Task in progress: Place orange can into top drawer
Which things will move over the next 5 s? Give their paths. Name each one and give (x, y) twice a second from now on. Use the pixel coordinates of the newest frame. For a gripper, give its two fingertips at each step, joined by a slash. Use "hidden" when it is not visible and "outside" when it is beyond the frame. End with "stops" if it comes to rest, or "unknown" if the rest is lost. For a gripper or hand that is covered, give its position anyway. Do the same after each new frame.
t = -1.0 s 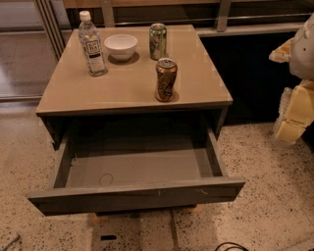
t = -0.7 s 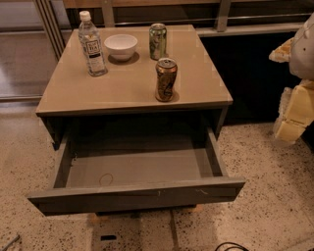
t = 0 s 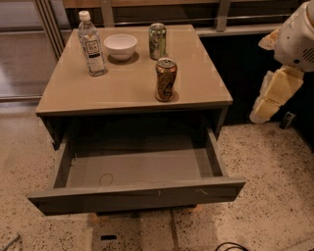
robot gripper: (256, 119)/(260, 44) (227, 91)/(235, 31) (208, 78)/(217, 27) (198, 73)/(208, 26) (195, 79)/(204, 34) (188, 87)/(198, 44) (178, 93)/(189, 48) (168, 96)/(181, 51) (160, 95)/(174, 51) (157, 90)/(167, 57) (156, 84)/(162, 62)

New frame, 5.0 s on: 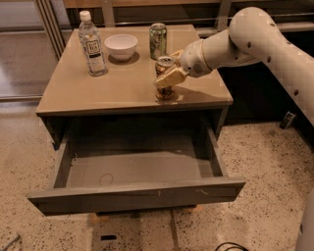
orange can: (165, 77) (166, 79) (166, 81) (166, 85) (165, 106) (164, 125) (163, 131) (158, 147) (155, 155) stops
robot gripper: (156, 84)/(162, 62) (156, 86)/(163, 64) (156, 88)/(163, 65) (156, 93)/(164, 68) (156, 113)/(163, 88) (155, 131)/(162, 108) (154, 138)/(160, 115) (151, 155)/(155, 132) (148, 165)/(151, 142) stops

